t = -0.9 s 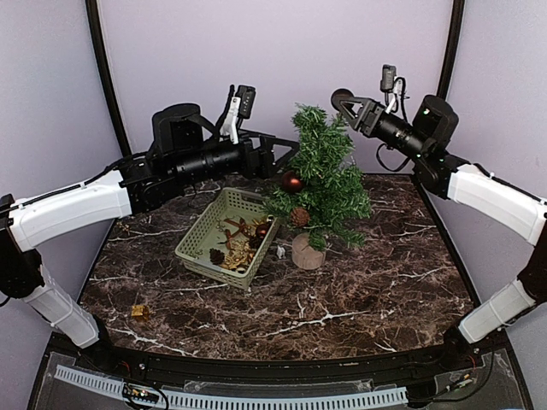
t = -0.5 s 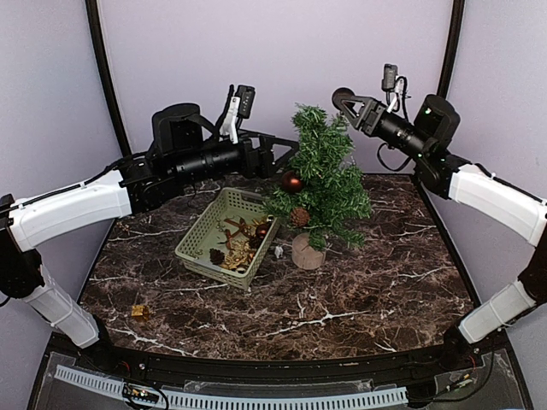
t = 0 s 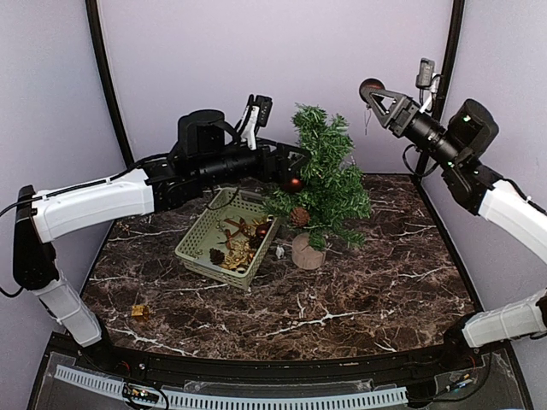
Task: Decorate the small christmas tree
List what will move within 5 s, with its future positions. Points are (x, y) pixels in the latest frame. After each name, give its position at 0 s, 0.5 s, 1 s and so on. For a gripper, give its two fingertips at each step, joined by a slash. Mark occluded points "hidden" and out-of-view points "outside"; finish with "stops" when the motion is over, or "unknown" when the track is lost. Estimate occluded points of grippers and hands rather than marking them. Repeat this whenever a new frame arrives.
dark red ball ornament: (372, 91) (376, 124) (377, 132) (378, 140) (379, 146) (375, 136) (359, 114) (342, 105) (335, 101) stops
left gripper: (310, 153)/(309, 158) (313, 142)/(311, 146) (311, 140)/(310, 144) (309, 139)/(308, 143) (307, 138)/(306, 142) (290, 128)/(295, 137) (267, 110)/(284, 125) (276, 106)/(295, 122) (287, 107)/(300, 118) (292, 109)/(301, 118) (294, 110)/(301, 118)
right gripper: (365, 91)/(373, 88) (369, 124)/(378, 122) (370, 133)/(379, 130) (372, 141)/(380, 139) (373, 147)/(381, 144) (369, 137)/(377, 134) (354, 115)/(362, 112) (337, 106)/(345, 103) (330, 102)/(338, 100) stops

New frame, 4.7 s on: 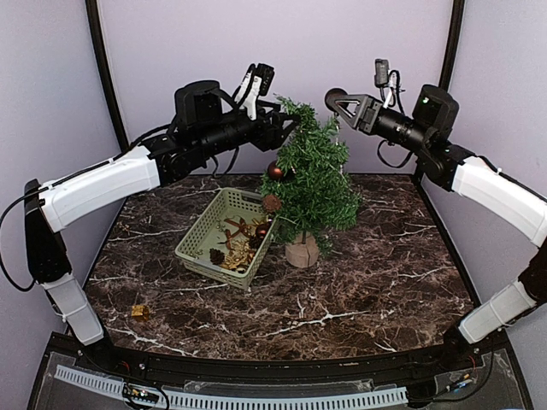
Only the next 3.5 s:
dark red ball ornament: (336, 100) (333, 100) (331, 101) (326, 103) (321, 107) (352, 145) (412, 208) (443, 241)
left gripper: (293, 110)/(301, 118) (294, 110)/(301, 118) (295, 110)/(302, 117) (295, 110)/(302, 117) (296, 110)/(303, 116) (291, 110)/(302, 119) (281, 113)/(300, 124) (276, 114)/(299, 127)
right gripper: (331, 100)/(338, 97) (328, 101)/(336, 98) (326, 101)/(334, 99) (323, 105)/(330, 102) (319, 111)/(326, 108) (328, 112)/(334, 109) (347, 110)/(352, 108) (356, 109)/(361, 107)

